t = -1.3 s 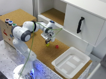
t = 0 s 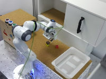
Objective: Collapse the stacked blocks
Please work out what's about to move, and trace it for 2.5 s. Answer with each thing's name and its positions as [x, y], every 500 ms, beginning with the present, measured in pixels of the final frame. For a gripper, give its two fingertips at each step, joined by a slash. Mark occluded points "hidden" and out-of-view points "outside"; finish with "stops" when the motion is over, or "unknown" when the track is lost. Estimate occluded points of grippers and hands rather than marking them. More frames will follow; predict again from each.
gripper: [53, 40]/[49, 37] [54, 39]/[49, 35] [55, 43]/[51, 39] [55, 46]/[51, 42] [52, 44]/[51, 43] [49, 41]/[49, 41]

